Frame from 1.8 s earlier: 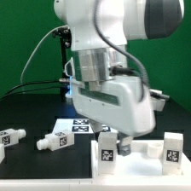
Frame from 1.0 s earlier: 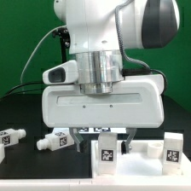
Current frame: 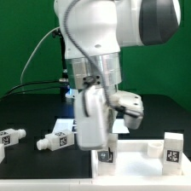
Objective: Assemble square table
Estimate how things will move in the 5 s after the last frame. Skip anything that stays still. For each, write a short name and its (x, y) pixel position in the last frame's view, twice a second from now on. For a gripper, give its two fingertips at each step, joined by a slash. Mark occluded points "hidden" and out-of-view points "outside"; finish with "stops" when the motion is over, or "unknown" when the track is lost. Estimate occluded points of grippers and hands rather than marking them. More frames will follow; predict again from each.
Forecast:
gripper: (106, 151)/(107, 158) (106, 150)/(108, 159) (100, 149)/(122, 157) (93, 148)/(130, 149) (100, 149)/(115, 151) (107, 146)/(109, 151) (109, 146)/(105, 152) (110, 146)/(104, 153) (126, 116)/(118, 126) (130, 116)/(124, 127) (134, 114)/(131, 125)

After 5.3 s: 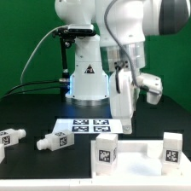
white table leg with tags: (107, 155) (107, 155) (107, 155) (105, 153) (104, 152) (105, 154) (116, 154) (147, 152) (162, 147) (156, 140) (148, 134)
white table leg with tags: (172, 155) (172, 155) (172, 155) (169, 153) (167, 151) (165, 149) (157, 140) (152, 134) (144, 130) (125, 127) (103, 127)
white square tabletop: (136, 163) (136, 163) (136, 163) (134, 161) (131, 160) (127, 158) (118, 156) (122, 157) (128, 155) (119, 153) (114, 154)
gripper: (132, 119)/(130, 130) (132, 137)/(130, 150) (138, 144)/(137, 158) (138, 149)/(137, 151) (134, 144)/(135, 145) (123, 145)/(124, 146) (96, 144)/(99, 145) (86, 149)/(89, 149) (84, 151)/(87, 151) (78, 153)/(80, 152) (92, 155)/(93, 154)

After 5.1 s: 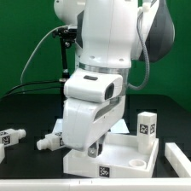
white table leg with tags: (147, 133) (147, 133) (147, 133) (147, 133) (148, 132) (148, 132) (149, 126) (151, 126) (154, 132) (155, 134) (156, 134)
white table leg with tags: (98, 127) (98, 127) (98, 127) (99, 127) (100, 127) (100, 126) (100, 123) (101, 124) (101, 132) (103, 133) (103, 132)
white square tabletop: (113, 155) (113, 155) (113, 155) (114, 154) (114, 154) (115, 153) (118, 150) (123, 152) (132, 158) (136, 159) (136, 158)
gripper: (95, 155)/(96, 154) (88, 154)/(88, 154) (92, 166)/(99, 157) (89, 172)/(100, 157) (89, 168)/(96, 160) (92, 164)/(93, 163) (102, 157)/(103, 156) (105, 159)/(105, 158) (118, 170)/(118, 169) (125, 174)/(125, 172) (124, 171)/(124, 169)

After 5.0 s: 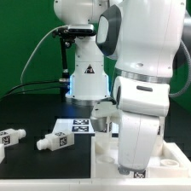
white square tabletop: (136, 158) (135, 159) (134, 162) stops
gripper: (124, 171)/(124, 169) (123, 172)/(122, 170) (121, 174)/(121, 170) (108, 163)/(111, 147) (77, 156)/(96, 145) (43, 139)/(77, 139) (45, 139)/(82, 143) (25, 127)/(56, 135) (23, 129)/(49, 136) (31, 132)/(54, 139) (38, 132)/(55, 138)

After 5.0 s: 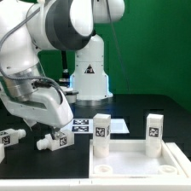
white table leg with tags: (57, 141) (56, 140) (54, 140) (53, 139) (50, 136) (49, 135) (51, 136) (52, 137) stops
gripper: (38, 132)/(55, 138) (44, 134)/(61, 141) (50, 137)/(64, 142) (48, 133)/(54, 137) (50, 131)/(50, 137) (54, 131)/(47, 137) (60, 132)/(51, 138) (65, 129)/(46, 143) (62, 121)/(56, 135) (52, 122)/(66, 130) (49, 124)/(72, 127)

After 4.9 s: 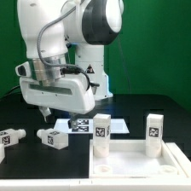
white table leg with tags: (53, 138) (53, 138) (53, 138) (54, 138) (52, 136) (50, 134) (48, 132) (50, 133) (51, 134) stops
gripper: (51, 123)/(71, 127) (50, 128)/(78, 126) (40, 137)/(65, 129) (44, 138)/(64, 133) (38, 132)/(49, 132) (49, 129)/(59, 131) (44, 127)/(57, 129) (45, 122)/(70, 123) (40, 125)/(65, 128) (30, 125)/(56, 128) (34, 129)/(58, 134)

